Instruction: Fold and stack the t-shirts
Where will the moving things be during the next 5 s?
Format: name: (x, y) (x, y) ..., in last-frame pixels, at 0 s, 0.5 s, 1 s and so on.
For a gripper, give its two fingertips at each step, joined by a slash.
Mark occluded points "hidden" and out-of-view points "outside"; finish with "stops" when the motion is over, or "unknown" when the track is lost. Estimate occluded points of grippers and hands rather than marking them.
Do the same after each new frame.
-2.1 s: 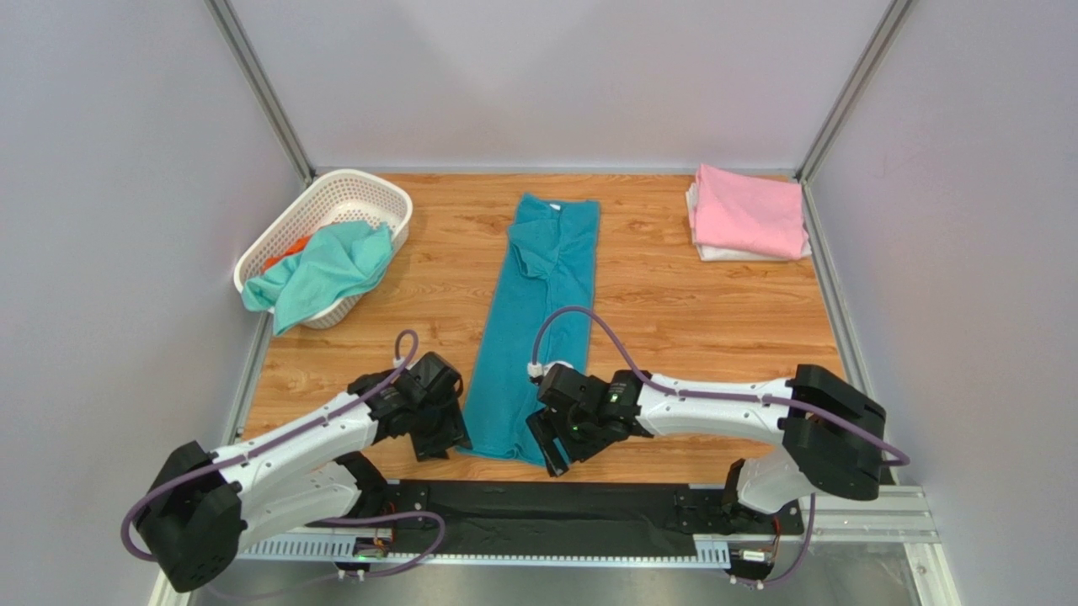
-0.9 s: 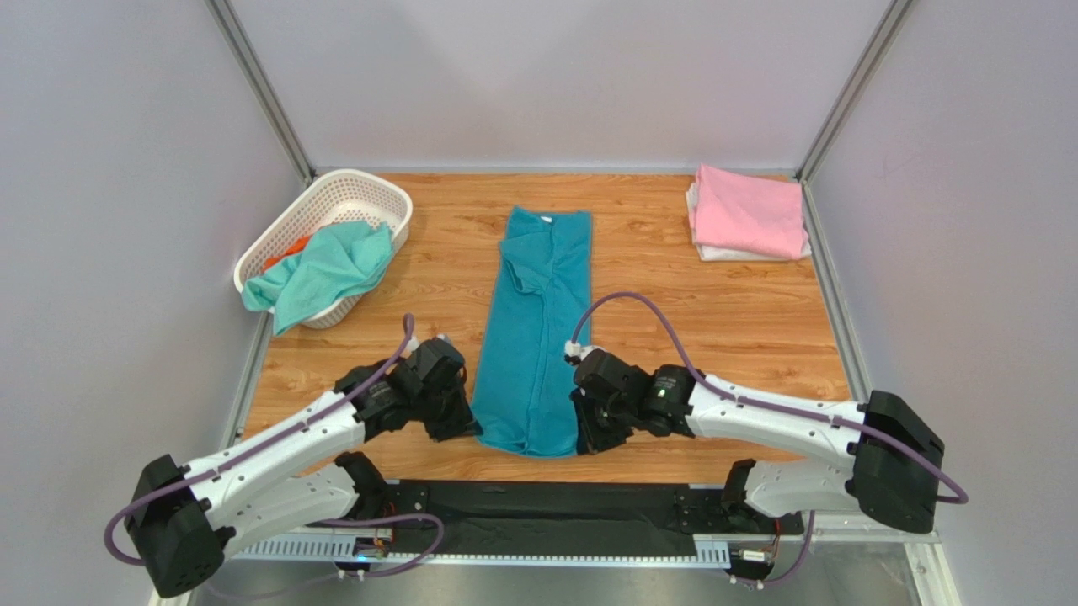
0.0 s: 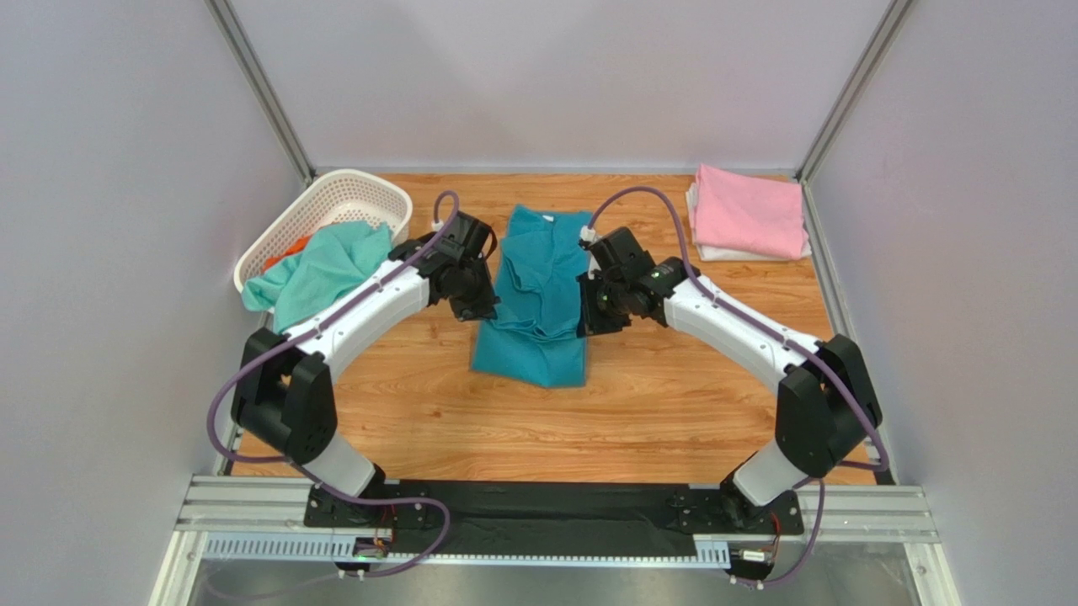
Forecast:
teal t-shirt: (537, 300) (537, 291) (537, 288) (537, 286) (538, 286) (539, 285) (539, 292) (536, 340) (537, 373) (539, 356) (542, 329)
robot's left gripper: (494, 315)/(494, 315) (500, 298)/(500, 298) (476, 295)/(516, 280) (431, 344)/(474, 327) (448, 364)/(481, 351) (471, 359)/(487, 353) (486, 360)/(486, 360) (470, 395)/(470, 395) (452, 390)/(452, 390) (476, 325)/(476, 325) (502, 277)/(502, 277)
robot's right gripper: (580, 333)/(580, 333) (582, 309)/(582, 309) (558, 293)/(599, 291) (532, 326)/(571, 318) (557, 370)/(597, 369) (562, 371)/(590, 371) (577, 374)/(577, 374) (573, 409)/(573, 409) (576, 434)/(576, 434) (596, 376)/(596, 376) (606, 330)/(606, 330)

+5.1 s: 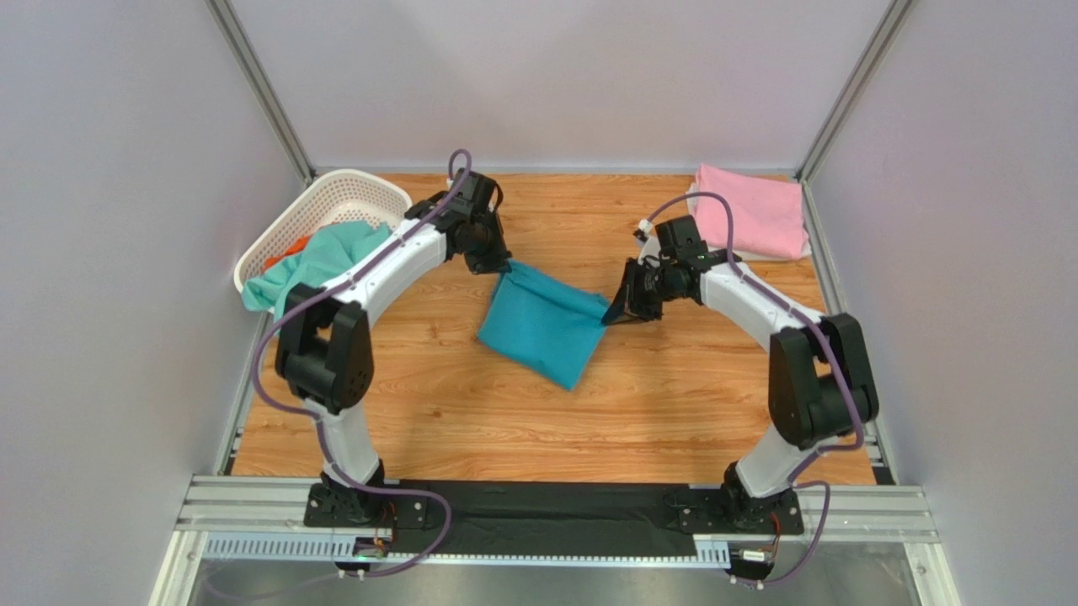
teal t-shirt: (542, 323) (549, 313) (549, 313) (546, 315) (537, 320) (534, 321) (528, 318) (526, 313) (578, 281) (665, 232) (706, 203)
robot's left gripper: (508, 269)/(508, 269) (496, 264)/(527, 253) (503, 305)/(536, 295) (498, 341)/(529, 332) (482, 358)/(521, 350) (394, 386)/(441, 370) (380, 396)/(428, 379) (385, 394)/(433, 376) (384, 393)/(431, 375) (390, 390)/(437, 374) (392, 387)/(439, 370)
robot's right gripper: (605, 321)/(605, 321) (589, 286)/(621, 298) (575, 301)/(609, 312) (565, 294)/(600, 304) (596, 298)/(638, 303) (584, 331)/(624, 337) (559, 327)/(588, 329) (560, 319)/(561, 319) (616, 269)/(616, 269) (709, 219)/(709, 219) (739, 182)/(740, 182)

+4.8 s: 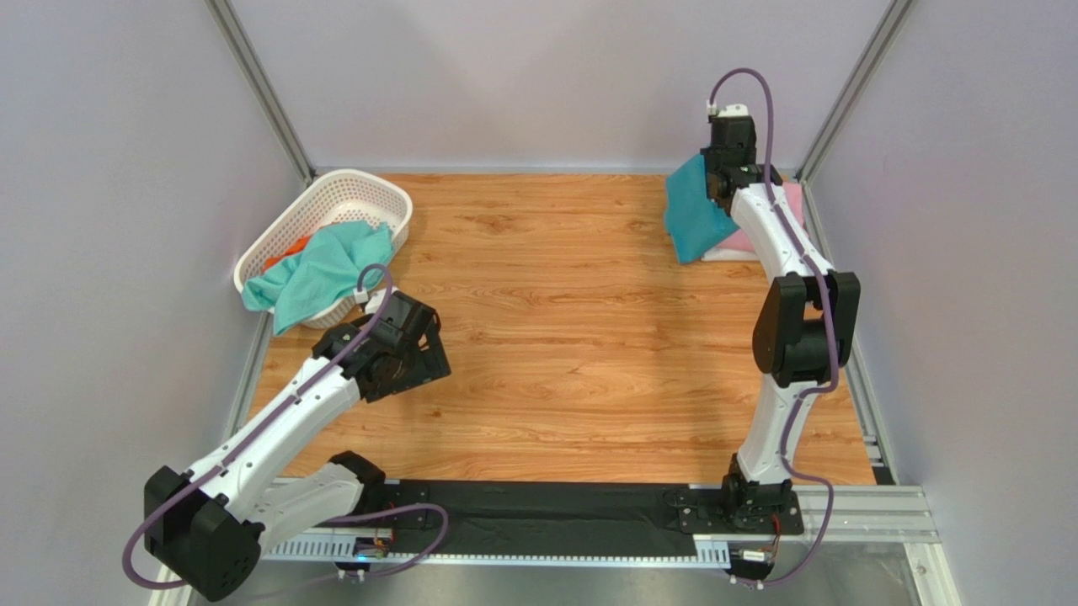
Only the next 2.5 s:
teal t-shirt: (699, 207) (723, 195) (729, 206) (743, 214) stops
robot's left gripper: (391, 388)/(438, 371) (397, 386)/(444, 369) (403, 386)/(449, 370) (405, 382)/(451, 365) (399, 362)/(446, 345) (376, 367)/(421, 347)
robot's right gripper: (732, 189)/(732, 189) (756, 182)/(757, 182) (769, 199)/(770, 199) (783, 208)/(816, 221) (788, 192)/(834, 215) (743, 294)/(787, 319)

